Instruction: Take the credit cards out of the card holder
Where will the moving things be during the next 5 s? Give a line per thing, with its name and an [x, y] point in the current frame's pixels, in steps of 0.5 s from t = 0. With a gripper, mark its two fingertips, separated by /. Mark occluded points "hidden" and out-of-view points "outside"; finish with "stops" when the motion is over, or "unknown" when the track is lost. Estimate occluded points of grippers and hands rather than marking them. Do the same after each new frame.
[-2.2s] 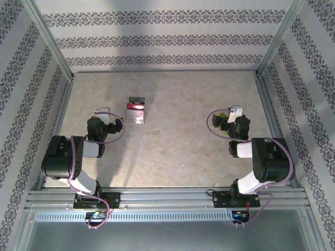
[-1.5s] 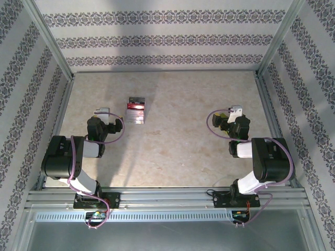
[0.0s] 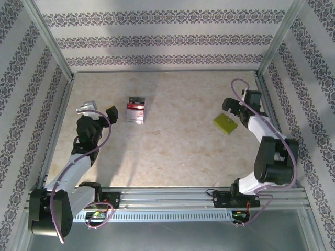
olive green card holder: [226, 123] [225, 124] [221, 126] [215, 129] [202, 132] [201, 131] [201, 131] [200, 131] [197, 131] [192, 126] [188, 121]
robot's left gripper: [95, 109]/[113, 105] [121, 113]/[138, 112] [126, 109]/[142, 107] [135, 107]/[150, 106] [156, 115]/[166, 115] [183, 124]/[191, 125] [191, 129]/[197, 130] [195, 130]/[197, 130] [190, 131]/[190, 131] [179, 125]/[179, 125] [181, 119]/[181, 119]
robot's right gripper: [227, 104]/[243, 110] [221, 109]/[236, 116] [217, 112]/[230, 119] [210, 119]/[223, 126] [200, 129]/[211, 134] [201, 128]/[210, 133] [204, 127]/[211, 131] [203, 128]/[209, 132] [197, 126]/[203, 131] [188, 118]/[196, 124] [188, 114]/[195, 120]

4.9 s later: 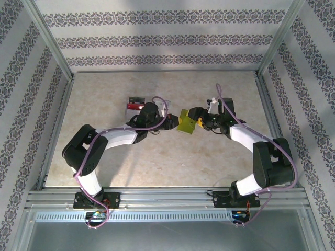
olive green card holder: [187, 121] [188, 120] [185, 117] [180, 112] [177, 111] [174, 110] [169, 108] stops
robot's left gripper: [181, 120]/[181, 120] [182, 119]/[182, 119] [178, 116]/[182, 115] [169, 110]/[175, 111] [171, 114]/[175, 115] [173, 115]/[174, 115] [167, 112]/[168, 112] stops
robot's right gripper: [187, 115]/[195, 121] [189, 112]/[192, 116] [189, 110]/[190, 111] [183, 102]/[183, 103] [179, 102]/[179, 102] [178, 101]/[179, 102] [186, 106]/[193, 107] [173, 108]/[182, 107] [172, 108]/[182, 107] [175, 108]/[181, 108] [177, 108]/[177, 108]

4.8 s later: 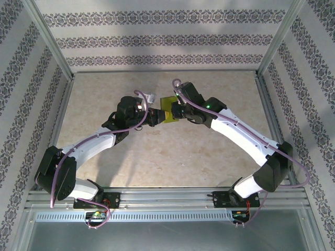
olive green card holder: [170, 109] [169, 110] [170, 111] [171, 111] [172, 109] [174, 108] [174, 102] [174, 97] [172, 102] [172, 106] [174, 109]
robot's left gripper: [167, 113]/[169, 113] [167, 113]/[168, 113] [168, 115]/[169, 115] [167, 114]/[168, 115] [169, 113]/[170, 114] [171, 112]/[171, 112] [171, 106]/[171, 106] [172, 102]/[172, 102] [173, 103]/[174, 104] [171, 105]/[175, 104] [171, 107]/[176, 106]
robot's right gripper: [176, 108]/[178, 108] [179, 109]/[179, 109] [188, 112]/[196, 112] [185, 112]/[197, 112] [181, 112]/[191, 111] [183, 110]/[191, 110] [182, 103]/[185, 103] [182, 100]/[183, 99] [177, 103]/[177, 103] [181, 107]/[181, 107] [181, 109]/[181, 109]

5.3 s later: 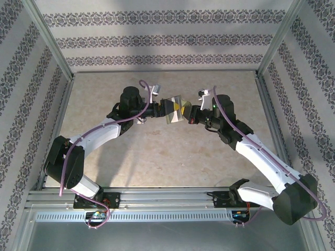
olive green card holder: [175, 109] [175, 108] [174, 108] [174, 107] [177, 106] [180, 106] [180, 107] [180, 108] [180, 107] [180, 106] [180, 104]
robot's right gripper: [182, 109]/[182, 109] [185, 108]/[185, 108] [185, 108]/[185, 108] [182, 106]/[182, 106] [186, 105]/[186, 105] [186, 105]/[186, 105] [185, 106]/[185, 106] [182, 108]/[182, 108] [181, 108]/[181, 108] [179, 107]/[184, 107] [175, 105]/[185, 105]

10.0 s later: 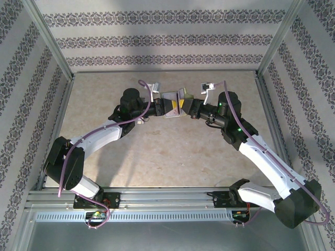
robot's left gripper: [177, 104]/[178, 104] [176, 104]/[178, 104] [176, 103]/[180, 102] [176, 102]/[180, 102] [177, 102]/[181, 101] [178, 101]/[181, 99] [178, 100]/[181, 99] [179, 99]/[181, 98] [179, 98]/[181, 97] [178, 99]/[182, 97] [180, 101]/[184, 100]

